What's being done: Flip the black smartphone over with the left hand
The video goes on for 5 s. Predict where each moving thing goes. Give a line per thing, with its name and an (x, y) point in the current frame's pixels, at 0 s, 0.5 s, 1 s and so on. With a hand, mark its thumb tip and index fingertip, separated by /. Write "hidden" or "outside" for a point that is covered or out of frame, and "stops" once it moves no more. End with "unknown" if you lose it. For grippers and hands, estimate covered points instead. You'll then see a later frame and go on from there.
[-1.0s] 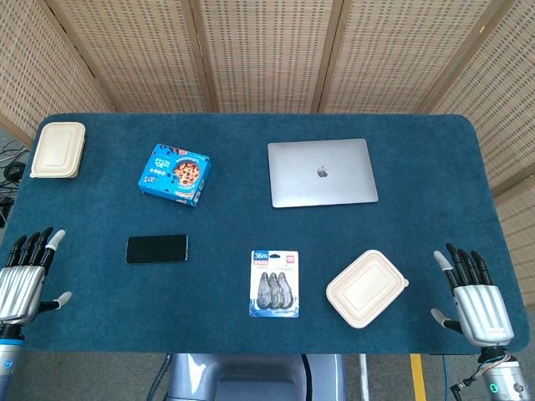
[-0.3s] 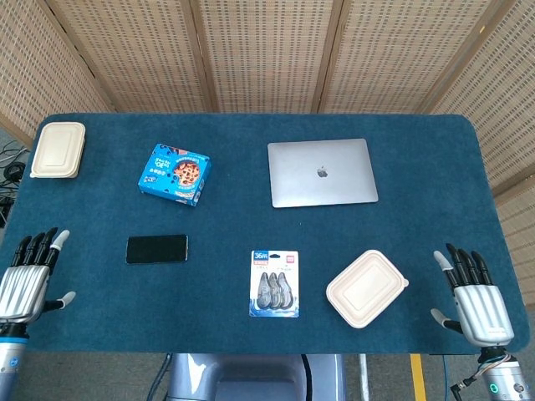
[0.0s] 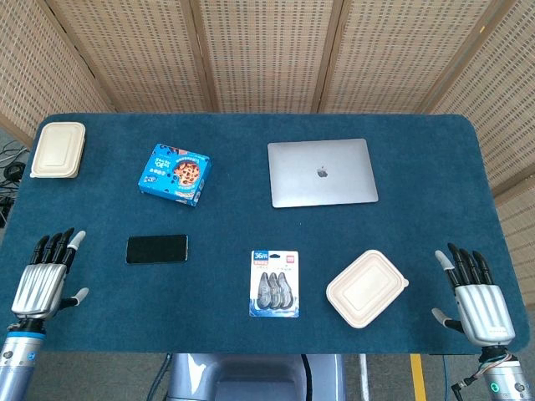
black smartphone with light blue back: (157, 249) (157, 249) (157, 249) (157, 249) (157, 249) (157, 249) (157, 248) (157, 247) (157, 244) (156, 241) (155, 236)
left robot hand: (87, 289)/(84, 232) (119, 276)/(124, 226) (148, 273)/(156, 227) (153, 268)/(161, 223) (157, 265)/(165, 221) (160, 264)/(168, 221) (161, 263)/(168, 228) (161, 261)/(167, 233) (160, 257)/(164, 238) (159, 255)/(158, 248) (156, 247)/(155, 241)

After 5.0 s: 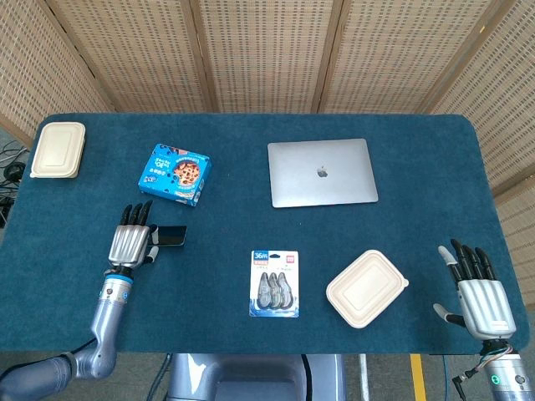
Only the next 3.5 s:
black smartphone with light blue back: (155, 236) (155, 230) (155, 224) (155, 218) (158, 212) stops
left robot hand: (156, 247)/(155, 241) (155, 237)/(155, 228) (153, 226)/(152, 215) (153, 216)/(147, 186) (149, 218)/(147, 180) (142, 239)/(141, 186) (95, 297)/(98, 238) (87, 301)/(87, 240)
right robot hand: (435, 305)/(440, 246) (434, 305)/(439, 247) (433, 306)/(437, 248) (431, 307)/(436, 249) (431, 307)/(435, 249) (433, 307)/(437, 248) (431, 309)/(433, 251) (429, 311)/(430, 253)

